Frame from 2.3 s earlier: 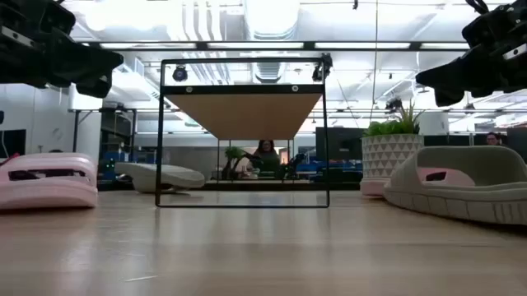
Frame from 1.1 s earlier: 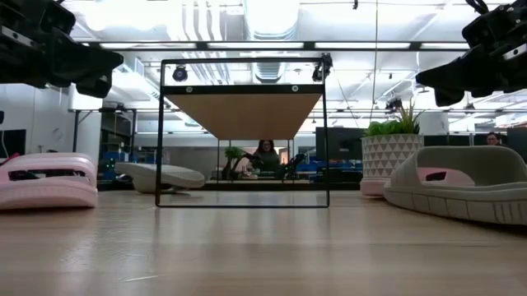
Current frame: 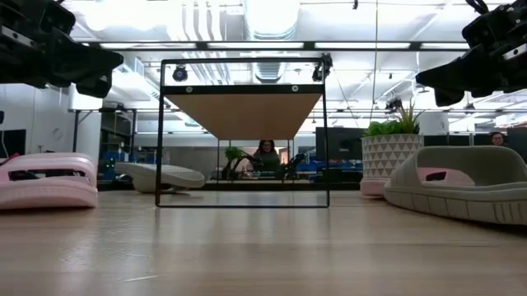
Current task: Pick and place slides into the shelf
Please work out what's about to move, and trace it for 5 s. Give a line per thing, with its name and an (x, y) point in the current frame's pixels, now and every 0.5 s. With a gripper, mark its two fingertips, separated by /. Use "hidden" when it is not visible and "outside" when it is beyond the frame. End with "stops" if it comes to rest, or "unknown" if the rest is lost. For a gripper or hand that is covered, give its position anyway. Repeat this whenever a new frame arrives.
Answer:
robot's left gripper: (122, 63)/(122, 63) (122, 63)/(122, 63) (122, 61)/(122, 61) (123, 58)/(123, 58) (135, 71)/(134, 70) (140, 46)/(133, 35) (145, 36)/(138, 25) (146, 39)/(138, 29) (146, 41)/(138, 31) (146, 45)/(138, 35) (146, 45)/(138, 35)
robot's right gripper: (416, 78)/(416, 78) (416, 78)/(416, 78) (416, 75)/(416, 75) (415, 50)/(415, 50) (404, 44)/(402, 46) (385, 40)/(382, 53) (366, 38)/(369, 52) (382, 60)/(392, 67) (401, 118)/(414, 113) (421, 152)/(429, 141) (428, 165)/(436, 153)

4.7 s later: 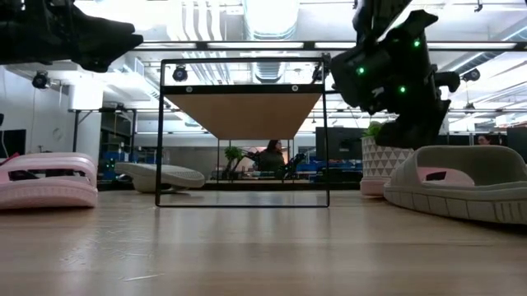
pink slide sandal: (420, 181) (420, 181) (421, 177) (414, 148) hidden hidden hidden hidden (284, 0) (292, 0) (282, 4)
grey slide sandal: (466, 186) (466, 186) (471, 187) (478, 187) (476, 186) stops
robot's left gripper: (146, 45)/(138, 35) (146, 45)/(138, 35) (146, 45)/(138, 35) (146, 44)/(138, 35) (145, 35)/(137, 24) outside outside outside outside outside outside
robot's right gripper: (421, 156)/(429, 146) (433, 172)/(441, 160) (447, 171)/(447, 170) (438, 140)/(438, 140) (384, 57)/(384, 57) outside outside outside outside outside outside

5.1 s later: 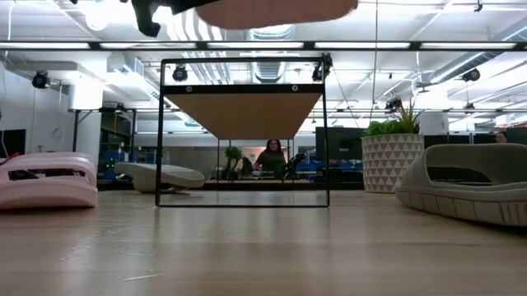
pink slide sandal: (277, 5) (271, 12) (280, 5) (286, 3) (287, 4) (282, 12) (279, 22) (279, 29) (264, 53) (260, 60) (258, 64)
robot's left gripper: outside outside outside outside outside outside/(232, 0) outside/(199, 5) outside outside outside outside
robot's right gripper: outside outside outside outside outside outside (265, 5)/(265, 5) (251, 0)/(251, 0) (230, 22)/(230, 22) (229, 33)/(229, 33) (230, 43)/(230, 43)

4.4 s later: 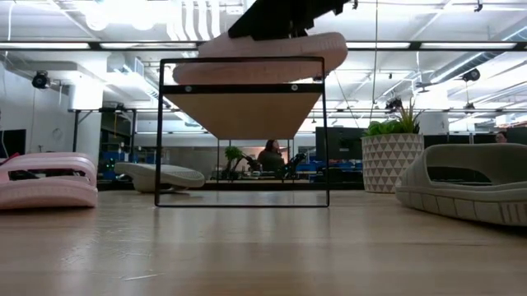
pink slide sandal: (260, 59) (259, 63) (257, 67) (258, 72) stops
robot's left gripper: outside outside outside outside outside (192, 3)/(194, 3) (209, 14)/(211, 16) (207, 8)/(210, 10) (201, 15)/(206, 18) stops
robot's right gripper: (230, 33)/(230, 33) (230, 41)/(230, 41) (230, 43)/(231, 43) (232, 39)/(237, 58) (248, 16)/(255, 39) outside outside (328, 29)/(335, 30) (318, 46)/(319, 48) (321, 57)/(321, 57) (317, 73)/(317, 73)

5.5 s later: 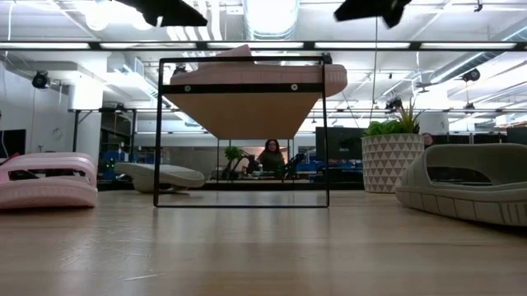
pink slide sandal: (46, 183) (46, 183) (46, 183) (46, 183) (46, 183) (46, 183) (46, 183) (47, 182) (41, 177) (53, 135) (103, 63)
robot's left gripper: (201, 18)/(205, 22) (183, 43)/(186, 42) (143, 47)/(143, 29) (118, 87)/(120, 77) (99, 118)/(101, 110) (79, 146)/(79, 135) (61, 161)/(60, 149) (62, 168)/(59, 154) (43, 160)/(43, 159) (50, 116)/(50, 116) (106, 54)/(106, 54)
robot's right gripper: (334, 17)/(334, 17) (364, 13)/(364, 13) (364, 27)/(364, 27) (362, 40)/(362, 40) stops

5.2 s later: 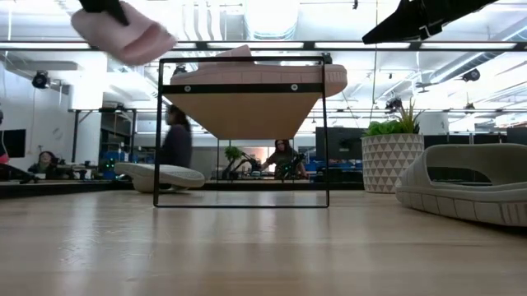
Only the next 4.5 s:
pink slide sandal: (124, 34) (182, 8) (240, 2) (262, 1) (274, 0) (284, 0) (287, 0) (283, 0) (294, 7) (295, 14)
robot's left gripper: (127, 29)/(127, 29) (189, 2)/(189, 2) outside outside outside outside outside outside outside outside
robot's right gripper: (362, 41)/(362, 41) outside outside outside outside outside outside outside outside outside

